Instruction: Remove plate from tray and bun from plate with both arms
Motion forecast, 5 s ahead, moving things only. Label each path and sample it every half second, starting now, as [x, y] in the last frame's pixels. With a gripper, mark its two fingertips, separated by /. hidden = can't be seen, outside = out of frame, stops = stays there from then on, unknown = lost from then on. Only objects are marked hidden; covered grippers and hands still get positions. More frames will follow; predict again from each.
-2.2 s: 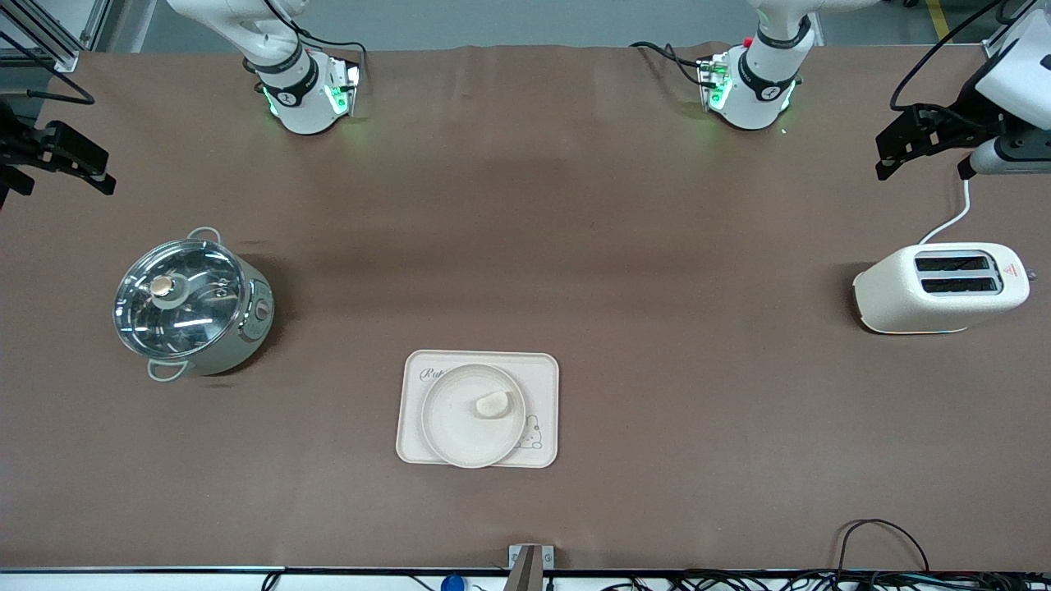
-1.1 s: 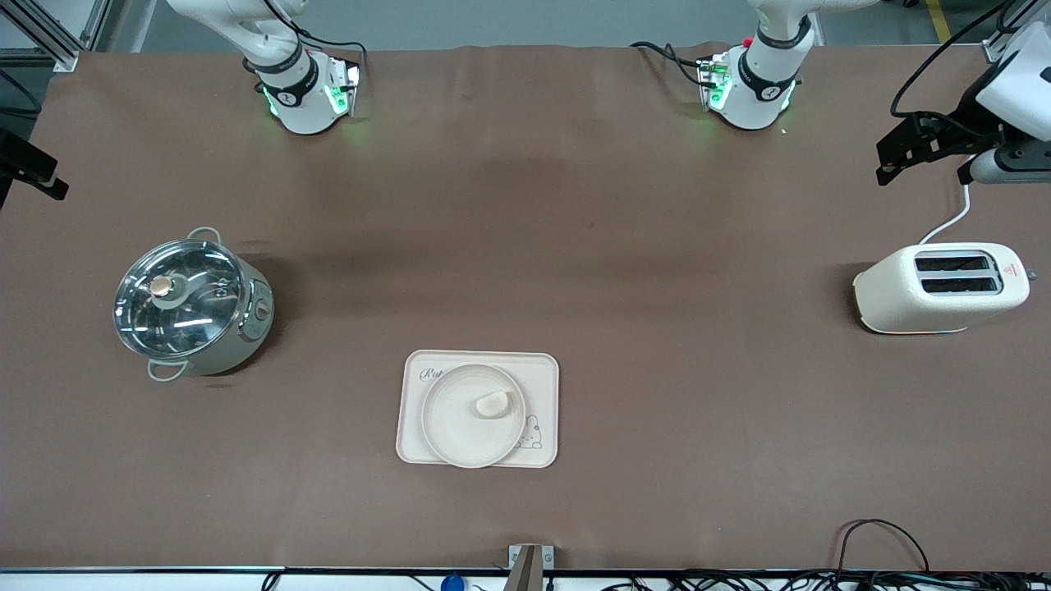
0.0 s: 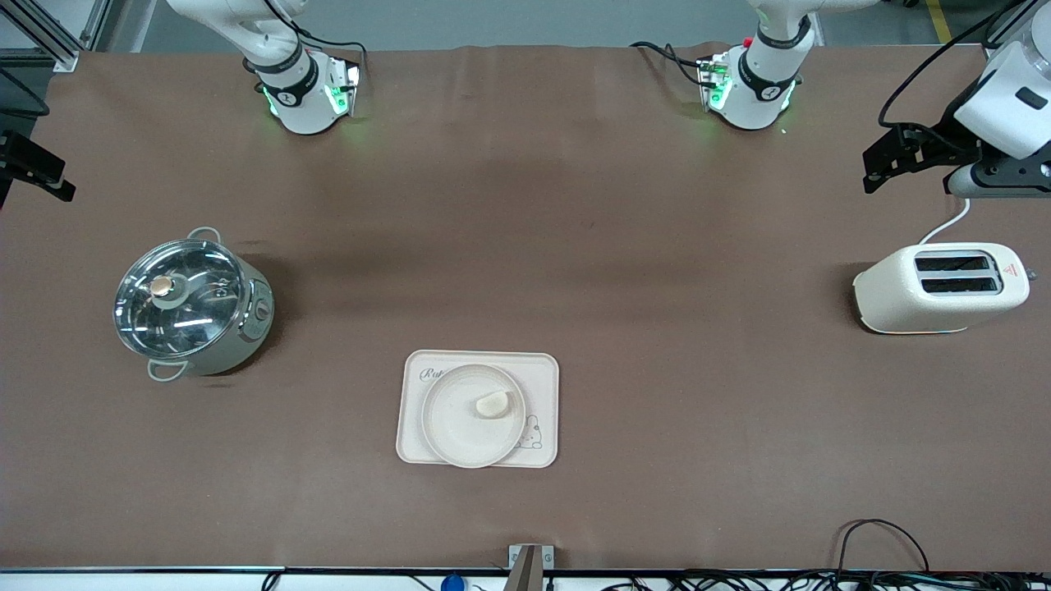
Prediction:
robot's left gripper: [869, 187]/[943, 188] [874, 188]/[949, 188] [880, 189]/[955, 189] [877, 199]/[950, 199] [878, 201]/[951, 200] [888, 204]/[962, 202] [885, 211]/[957, 209] stops
robot's right gripper: outside/[69, 194] outside/[72, 196] [3, 195]/[78, 196] [93, 216]/[157, 209] [253, 326]/[306, 324] [367, 370]/[410, 375] [405, 387]/[444, 398] [411, 398]/[445, 410] [414, 398]/[445, 409] [420, 401]/[441, 407] [426, 406]/[428, 407]

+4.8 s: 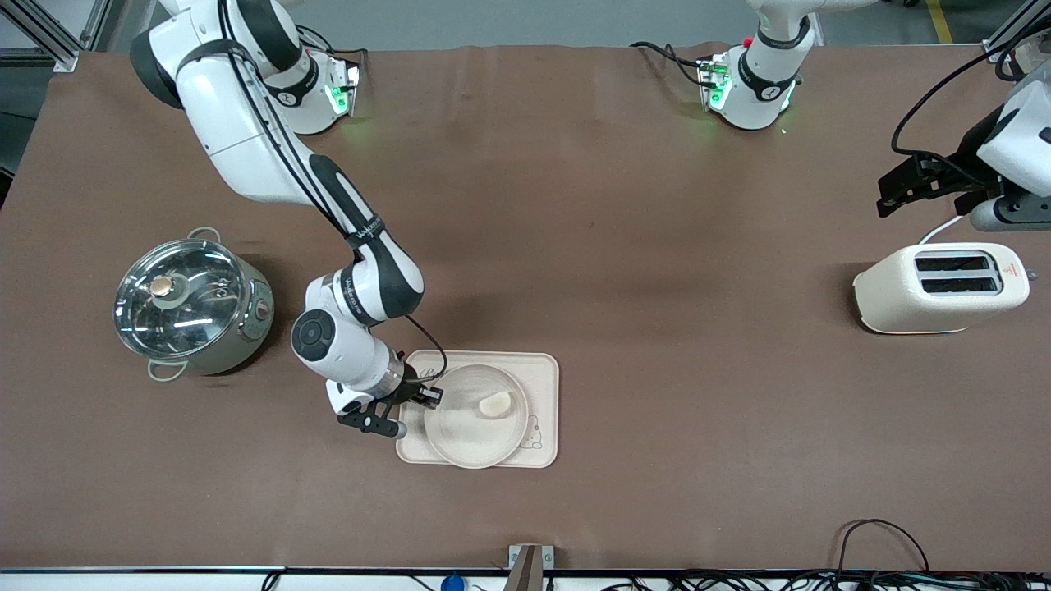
round cream plate: [476, 415] [465, 411] [481, 359] [497, 306] [501, 278] [490, 279] stops
small white bun: [496, 404] [484, 397] [498, 345] [513, 293] [516, 265] [504, 266] [501, 266] [502, 266] [502, 266] [502, 266] hidden
robot's left gripper: [883, 211]/[955, 209] [883, 211]/[955, 210] [883, 211]/[954, 210] [883, 211]/[955, 210] [883, 211]/[955, 210] [881, 213]/[952, 212] [871, 216]/[942, 216] [843, 223]/[913, 226] [689, 276]/[749, 275] [574, 311]/[625, 303] [499, 291]/[541, 276]
robot's right gripper: [428, 403]/[434, 405] [419, 405]/[420, 405] [449, 373]/[451, 373] [459, 312]/[460, 312] [459, 263]/[460, 263] [441, 278]/[443, 278] [440, 283]/[449, 282] [420, 288]/[457, 284] [279, 290]/[322, 285] [63, 233]/[129, 230] outside/[75, 214]

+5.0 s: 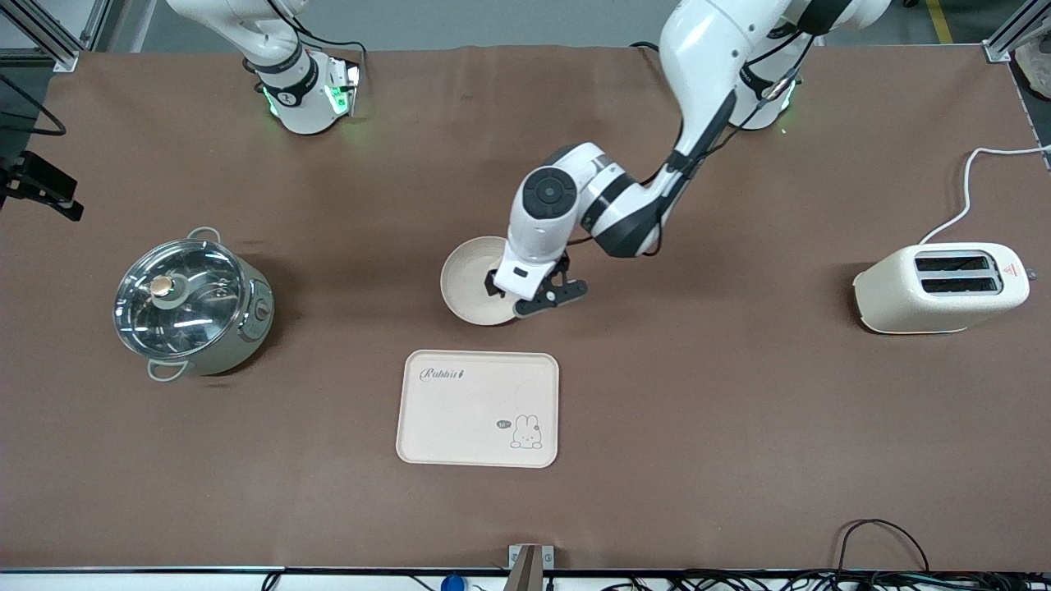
small white bun: hidden hidden hidden hidden [596, 345] hidden [752, 382] stops
robot's left gripper: [501, 292]/[543, 278] [489, 279]/[519, 266] [493, 271]/[511, 263] [501, 270]/[504, 268] [528, 306]/[531, 304] [663, 370]/[667, 368] [750, 385]/[753, 383] [742, 389]/[752, 383] [743, 409]/[781, 389] [815, 398]/[871, 383] [868, 327]/[940, 320]
robot's right gripper: outside/[76, 214] [24, 219]/[100, 217] [35, 218]/[111, 216] [32, 218]/[107, 216] [34, 217]/[109, 215] stops

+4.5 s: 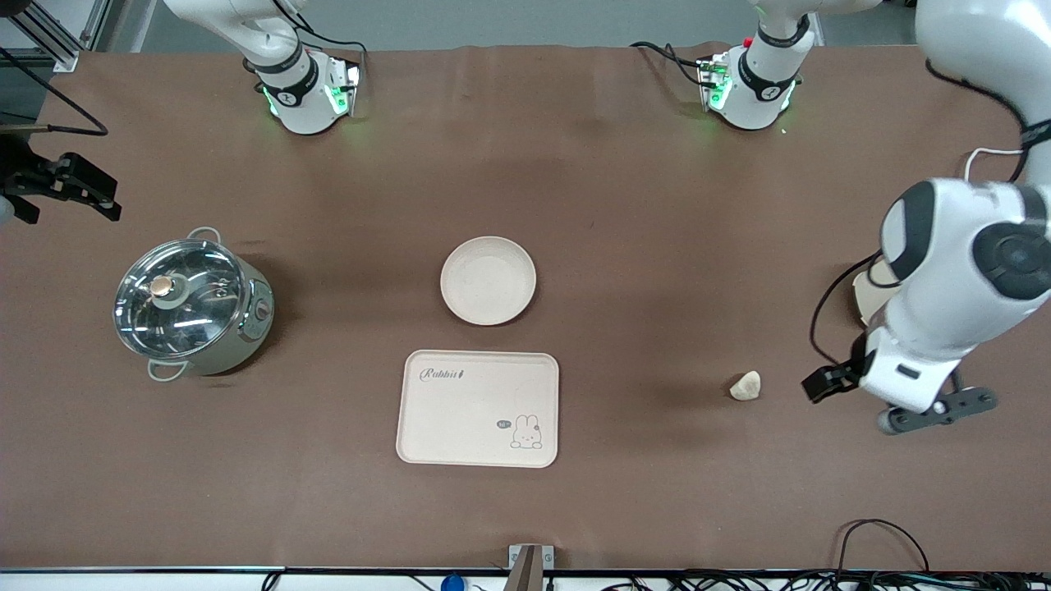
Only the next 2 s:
robot's left gripper: [815, 398]/[870, 383] [868, 327]/[940, 320] [916, 218]/[996, 219] [904, 178]/[980, 180] [905, 174]/[982, 176]

